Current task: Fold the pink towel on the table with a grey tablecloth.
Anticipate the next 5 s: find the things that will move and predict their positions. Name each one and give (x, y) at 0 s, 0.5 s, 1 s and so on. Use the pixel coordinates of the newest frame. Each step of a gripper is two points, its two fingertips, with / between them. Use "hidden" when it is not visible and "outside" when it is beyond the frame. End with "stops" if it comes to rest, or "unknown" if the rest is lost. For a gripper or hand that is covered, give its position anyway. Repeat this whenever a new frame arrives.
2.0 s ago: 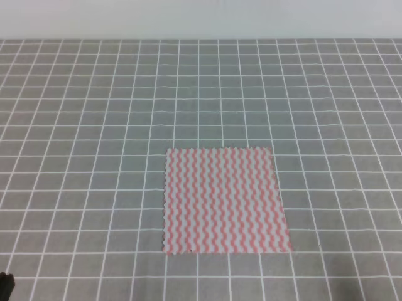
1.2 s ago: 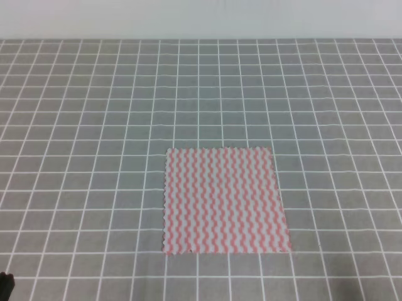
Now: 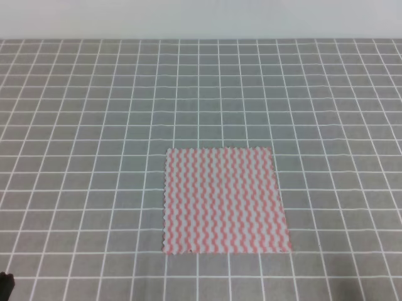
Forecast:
left gripper: (11, 275)/(3, 273) (11, 275)/(3, 273) (11, 275)/(3, 273) (11, 275)/(3, 273) (11, 275)/(3, 273) (11, 275)/(3, 273) (12, 274)/(3, 273) (13, 273)/(4, 272) outside outside (112, 211)/(110, 200)

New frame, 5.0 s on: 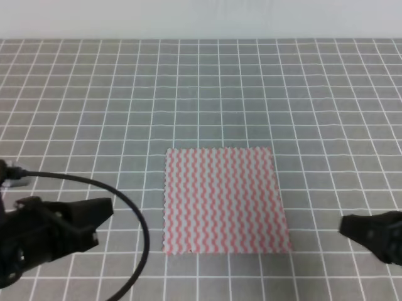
pink zigzag towel: (224, 201) (224, 201) (224, 201) (224, 201) (224, 201) (224, 202) (221, 201) (218, 196) (217, 192) (217, 190) (218, 188)
left gripper: (112, 211)/(110, 200) (147, 214)/(146, 203) (146, 216)/(144, 206) (146, 216)/(145, 206) (146, 216)/(145, 206) (148, 218)/(147, 208) (157, 226)/(156, 217) (175, 221)/(172, 214) (185, 221)/(181, 215) (180, 235)/(177, 230) (175, 249)/(172, 244)
right gripper: (343, 218)/(340, 231) (282, 226)/(281, 239) (271, 218)/(271, 239) (271, 222)/(271, 241) (270, 223)/(270, 236) (270, 226)/(269, 237) (263, 214)/(263, 225) (257, 196)/(256, 207) (254, 183)/(253, 194) (254, 179)/(254, 190) (255, 176)/(255, 187)

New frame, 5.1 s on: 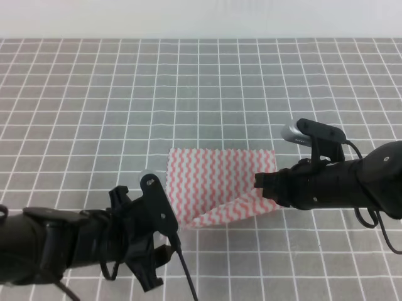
pink zigzag towel: (218, 188) (218, 188) (219, 187) (222, 184) (225, 178) (225, 177) (225, 176) stops
left gripper: (174, 252)/(171, 247) (174, 245)/(172, 240) (172, 236)/(170, 231) (182, 211)/(180, 205) (189, 186)/(186, 181) (188, 181)/(185, 176) (187, 175)/(185, 170) (187, 169)/(184, 164) (189, 164)/(187, 159) (190, 167)/(187, 162) (196, 168)/(193, 164)
right gripper: (256, 175)/(255, 186) (255, 176)/(254, 187) (255, 176)/(254, 187) (256, 169)/(254, 181) (267, 159)/(266, 169) (264, 153)/(263, 163) (262, 147)/(260, 157) (259, 141)/(257, 151) (262, 137)/(260, 148) (258, 140)/(256, 150) (259, 140)/(257, 150)

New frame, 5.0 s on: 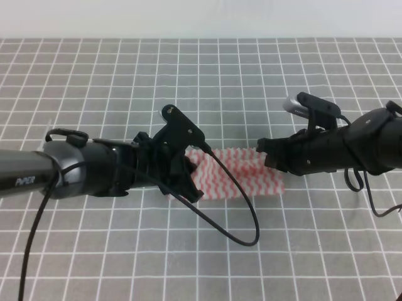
left gripper: (196, 168)/(193, 164) (192, 134)/(188, 128) (189, 126)/(187, 121) (182, 137)/(182, 131) (179, 150)/(180, 143) (183, 162)/(184, 155) (187, 167)/(189, 160) (191, 169)/(193, 162) (185, 166)/(188, 159) (184, 163)/(187, 156) (189, 160)/(187, 149)

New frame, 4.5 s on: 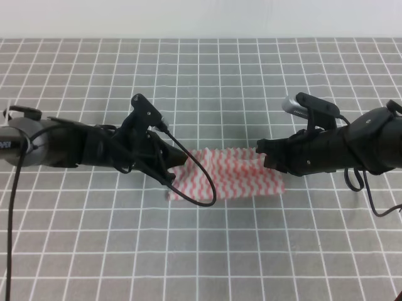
left gripper: (184, 163)/(187, 156) (189, 160)/(187, 149) (195, 156)/(188, 142) (198, 158)/(188, 142) (196, 164)/(189, 150) (192, 157)/(189, 147) (187, 150)/(189, 144) (196, 156)/(194, 148) (205, 163)/(200, 152) (200, 166)/(202, 158) (200, 162)/(201, 155)

